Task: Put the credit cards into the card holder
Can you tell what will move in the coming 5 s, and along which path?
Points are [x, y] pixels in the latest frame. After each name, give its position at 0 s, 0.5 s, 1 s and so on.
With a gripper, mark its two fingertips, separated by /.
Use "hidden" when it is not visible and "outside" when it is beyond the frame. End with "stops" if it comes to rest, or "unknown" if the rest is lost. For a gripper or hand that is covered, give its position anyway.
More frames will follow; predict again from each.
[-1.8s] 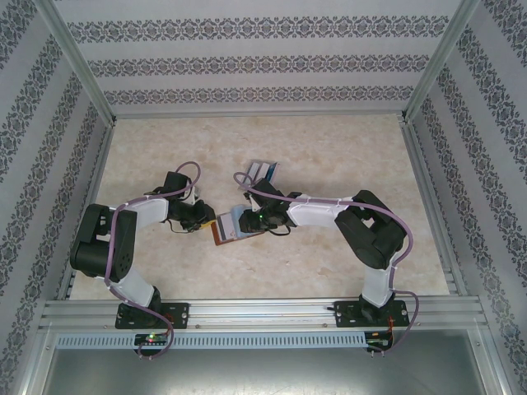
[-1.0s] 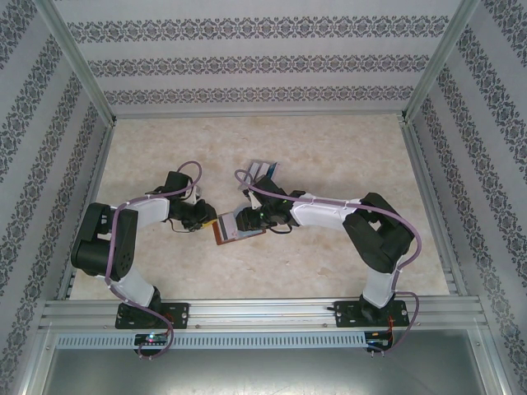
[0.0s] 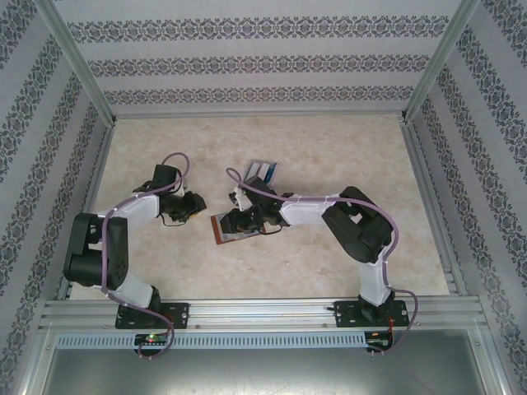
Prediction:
clear plastic card stand: [259, 177] [259, 177] [259, 177] [263, 179] [268, 180] [273, 182] [274, 182] stops
blue credit card: [271, 174] [270, 174] [269, 175] [274, 176] [280, 176] [285, 176] [286, 176] [288, 175] [287, 172] [274, 185] [252, 214]
robot's left gripper: [198, 212]/[204, 208] [191, 206]/[201, 202] [188, 202]/[198, 199] [189, 206]/[198, 203] [189, 207]/[198, 204] [190, 208]/[199, 205] [191, 208]/[200, 205] [192, 208]/[201, 205] [193, 208]/[202, 205] [195, 201]/[206, 198] [213, 229]/[219, 226]
robot's right gripper: [222, 230]/[230, 230] [246, 184]/[259, 185] [263, 163]/[278, 166] [271, 175]/[285, 177] [283, 175]/[294, 176] [289, 175]/[295, 175] [294, 173]/[301, 172] [295, 173]/[297, 173] [292, 173]/[292, 173] [286, 177]/[287, 177] [258, 212]/[258, 212]

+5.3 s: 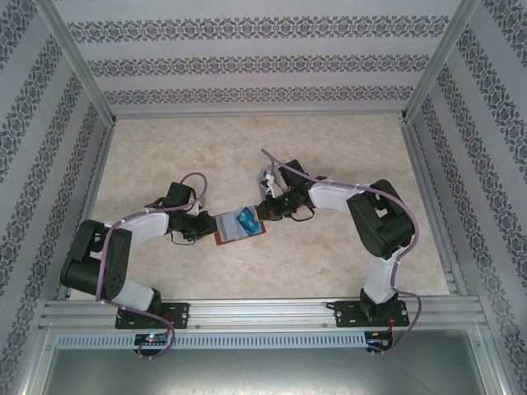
blue credit card: [248, 221] [245, 220] [243, 219] [240, 217] [233, 219] stops
robot's left gripper: [214, 232]/[217, 230] [216, 228]/[216, 228] [215, 227]/[216, 227] [215, 227]/[215, 227] [215, 227]/[215, 227] [215, 226]/[215, 226] [214, 221]/[214, 221] stops
robot's right gripper: [256, 218]/[256, 218] [253, 219]/[253, 219] [251, 218]/[252, 219] [248, 215]/[248, 215] [243, 219]/[243, 219] [235, 222]/[236, 222] [244, 218]/[252, 218] [248, 217]/[258, 217] [250, 221]/[258, 220] [248, 221]/[254, 221] [245, 219]/[250, 219]

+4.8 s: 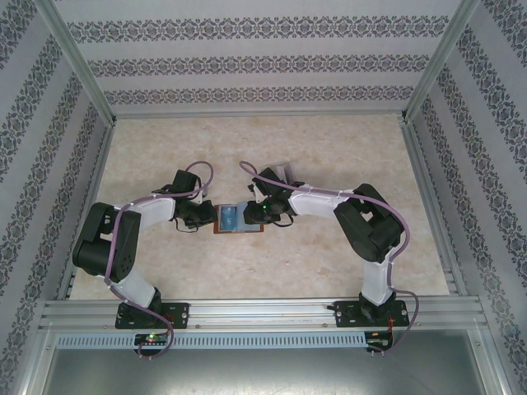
clear plastic card stand: [277, 181] [277, 181] [277, 181] [277, 181] [278, 181] [278, 181] [278, 181] [278, 181] [278, 181] [266, 180] [264, 179]
robot's left gripper: [214, 220]/[217, 220] [214, 220]/[216, 220] [214, 220]/[217, 220] [215, 221]/[218, 220] [217, 221]/[219, 220] [217, 220]/[219, 218] [209, 210]/[212, 207] [219, 175]/[228, 172] [260, 182]/[272, 181] [258, 182]/[273, 181] [256, 172]/[270, 173]
robot's right gripper: [247, 220]/[251, 220] [242, 218]/[251, 218] [247, 217]/[259, 217] [247, 220]/[257, 220] [235, 218]/[246, 219] [224, 216]/[233, 219] [215, 217]/[225, 219] [263, 176]/[278, 174] [315, 179]/[324, 183] [280, 193]/[287, 195] [295, 183]/[303, 188]

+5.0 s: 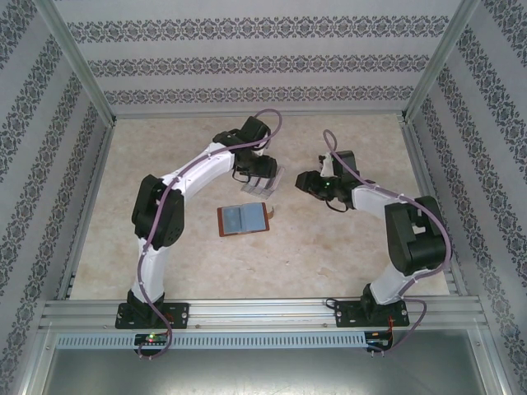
clear plastic card stand: [263, 179] [261, 180] [260, 180] [267, 184] [267, 184] [267, 184] [267, 184] [271, 184] [274, 184] stops
robot's left gripper: [256, 171]/[270, 173] [265, 177]/[279, 179] [273, 181]/[285, 183] [280, 184]/[284, 185] [282, 184]/[283, 184] [270, 177]/[281, 179] [266, 181]/[280, 182] [270, 184]/[280, 184] [274, 184]/[279, 184] [275, 183]/[278, 183] [274, 178]/[275, 178]
robot's right gripper: [295, 183]/[303, 188] [303, 185]/[311, 190] [304, 185]/[312, 190] [306, 185]/[315, 191] [304, 188]/[313, 194] [304, 188]/[313, 194] stops

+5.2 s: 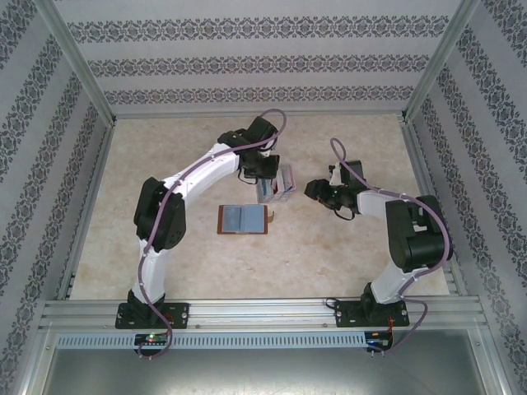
white card with pink pattern: [272, 177] [266, 176] [258, 178] [251, 187] [250, 195] [254, 194] [262, 184] [256, 164] [244, 158] [242, 159] [248, 173]
robot's left gripper: [271, 175]/[271, 175] [269, 171]/[269, 171] [258, 180]/[258, 180] [254, 189]/[254, 189] [257, 193]/[257, 193] [255, 194]/[259, 191] [229, 188]/[246, 169] [230, 166]/[238, 155] [234, 160]/[237, 155] [235, 159]/[235, 159] [245, 174]/[245, 174]
robot's right gripper: [306, 191]/[315, 197] [300, 176]/[309, 180] [274, 181]/[283, 181] [252, 209]/[262, 196] [258, 201]/[261, 195] [261, 196]/[261, 195] [269, 186]/[269, 186] [265, 163]/[265, 163] [257, 156]/[258, 156] [254, 158]/[255, 161] [254, 173]/[255, 175]

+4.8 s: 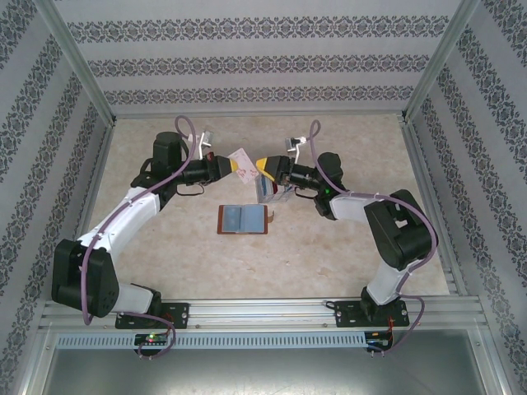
white card with pink pattern: [244, 165] [254, 184] [254, 189] [255, 202] [256, 214] [252, 217] [249, 218] [247, 219] [245, 219] [243, 218] [241, 217]
robot's left gripper: [237, 167]/[237, 167] [248, 184]/[248, 183] [248, 188]/[248, 188] [240, 191]/[252, 188] [212, 212]/[226, 209] [212, 218]/[223, 215] [213, 217]/[222, 215] [214, 217]/[220, 215] stops
robot's right gripper: [257, 163]/[258, 166] [254, 182]/[255, 183] [260, 188]/[260, 189] [262, 191]/[262, 191] [260, 213]/[260, 213] [255, 214]/[255, 214] [254, 220]/[254, 220] [252, 219]/[252, 219] [249, 217]/[250, 218] stops

